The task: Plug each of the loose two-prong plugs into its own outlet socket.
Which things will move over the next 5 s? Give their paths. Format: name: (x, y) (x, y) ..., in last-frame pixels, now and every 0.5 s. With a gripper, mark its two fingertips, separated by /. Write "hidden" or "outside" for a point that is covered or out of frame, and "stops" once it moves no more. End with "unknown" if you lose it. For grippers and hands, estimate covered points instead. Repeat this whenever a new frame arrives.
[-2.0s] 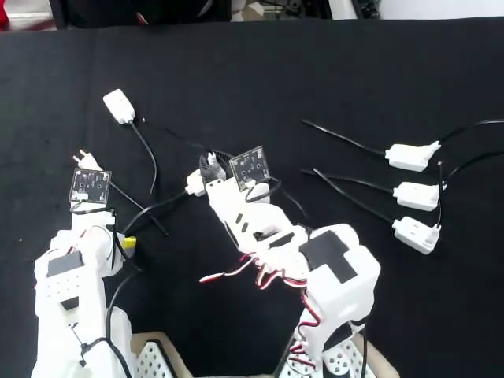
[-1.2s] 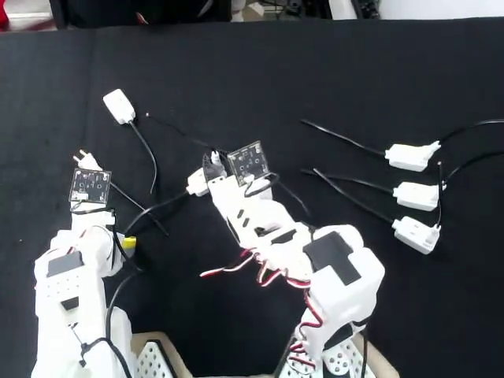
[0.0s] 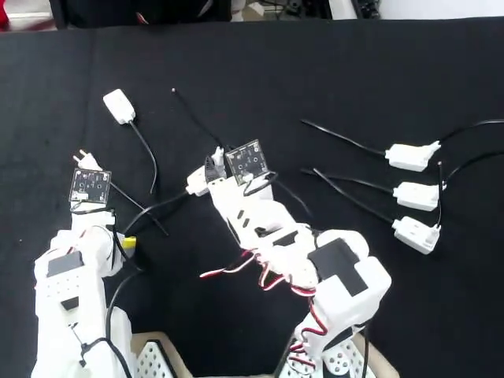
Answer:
white outlet socket with black cord: (204, 178) (203, 179) (201, 180) (201, 181) (200, 182) (201, 181) (229, 175) (270, 171) (287, 174) (279, 175) (279, 175)
white two-prong plug with black cord: (219, 158) (216, 159) (214, 161) (212, 162) (215, 172) (219, 170) (252, 168) (296, 168) (311, 166) (293, 163) (293, 163)
left gripper: (134, 242)/(98, 243) (134, 242)/(98, 243) (134, 242)/(98, 243) (134, 242)/(98, 243) (134, 242)/(98, 243) (134, 242)/(98, 243) (134, 242)/(98, 243) (133, 241)/(98, 242) (127, 225)/(91, 230) (115, 159)/(80, 175) (135, 112)/(99, 126)
right gripper: (209, 157)/(225, 152) (207, 156)/(222, 151) (205, 155)/(219, 151) (203, 154)/(217, 151) (206, 166)/(218, 161) (211, 155)/(231, 151) (264, 124)/(302, 122) (348, 111)/(386, 111) (414, 97)/(452, 103) (416, 92)/(452, 99) (368, 99)/(397, 101)

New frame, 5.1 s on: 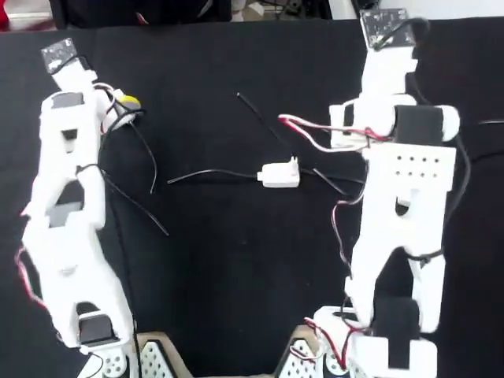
white outlet socket with black cord: (121, 109) (121, 111) hidden (135, 161) (151, 211) (162, 250) hidden (157, 272) (158, 268) (158, 262) (159, 255)
left gripper: (139, 102)/(103, 117) (128, 105)/(106, 118) (127, 109)/(105, 114) (140, 139)/(120, 133) (156, 217)/(139, 204) (162, 263)/(146, 248) (176, 282)/(149, 260) (178, 282)/(152, 260) (173, 271)/(152, 254) (172, 263)/(152, 247) (171, 255)/(153, 241)
right gripper: (358, 101)/(386, 102) (336, 122)/(360, 120) (335, 127)/(358, 124) stops

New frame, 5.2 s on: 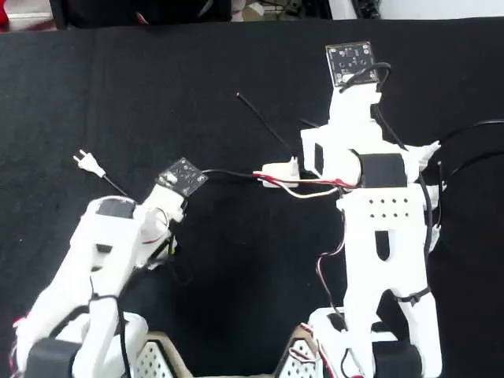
white outlet socket with black cord: (159, 253) (152, 255) (147, 260) (154, 271) (160, 279) (160, 275) (160, 272) (159, 273) (161, 276) (163, 266) (163, 264)
left gripper: (170, 252)/(153, 239) (164, 256)/(146, 243) (162, 263)/(141, 247) (176, 276)/(146, 256) (187, 286)/(151, 263) (183, 281)/(153, 260) (179, 276)/(156, 258) (175, 280)/(154, 263) (187, 287)/(159, 264) (184, 272)/(158, 253) (178, 269)/(157, 252)

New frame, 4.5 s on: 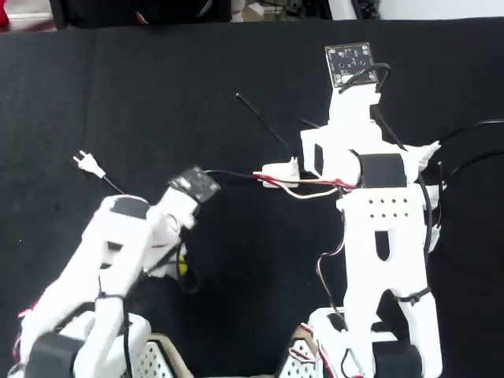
white outlet socket with black cord: (163, 266) (163, 264) (162, 262) (165, 278) (163, 273) (149, 250) (154, 253) (149, 245) (148, 250) (154, 266) (161, 272)
left gripper: (184, 272)/(158, 253) (178, 269)/(157, 252) (172, 265)/(156, 251) (185, 285)/(160, 264) (183, 276)/(157, 256) (161, 251)/(143, 238) (166, 252)/(148, 238) (160, 245)/(142, 231) (160, 253)/(141, 238) (166, 269)/(148, 253) (172, 276)/(155, 260)

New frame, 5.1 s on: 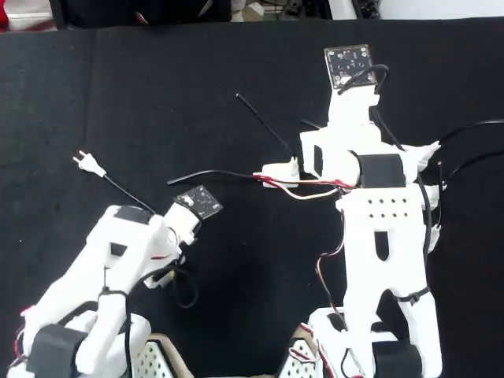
white outlet socket with black cord: (163, 272) (163, 270) (163, 265) (163, 265) (163, 265) hidden (152, 252) (153, 243) stops
left gripper: (173, 276)/(157, 261) (176, 276)/(157, 259) (178, 282)/(152, 255) (177, 268)/(149, 243) (178, 271)/(153, 250) (181, 299)/(169, 283) (166, 262)/(150, 246) (129, 239)/(114, 227) (75, 264)/(60, 258) (60, 291)/(46, 291) (57, 296)/(43, 298)
right gripper: (332, 132)/(354, 129) (332, 132)/(354, 129) (332, 132)/(354, 129) (332, 132)/(354, 129) (332, 132)/(354, 129) (332, 132)/(354, 129) (328, 132)/(350, 129) (327, 132)/(349, 129) (237, 148)/(256, 138) (152, 151)/(168, 137) (130, 185)/(143, 170)

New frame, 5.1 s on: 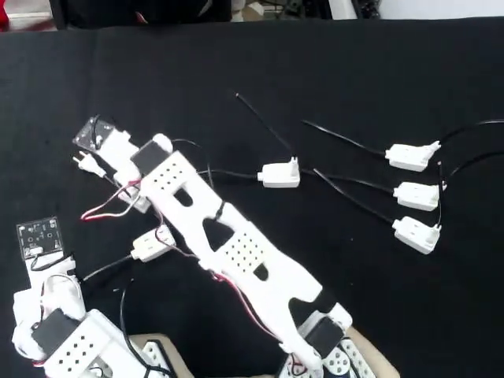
white two-prong plug with black cord: (92, 166) (92, 167) (92, 168) (92, 168) hidden (107, 161) (160, 153) (204, 186) (223, 230) hidden hidden
right gripper: (128, 193)/(141, 178) (128, 197)/(139, 183) (130, 181)/(138, 172) (129, 178)/(140, 165) (116, 202)/(124, 193) (137, 168)/(141, 163) (180, 142)/(186, 138) (233, 187)/(238, 182) (253, 246)/(262, 234) (239, 251)/(254, 244) (224, 244)/(242, 244)

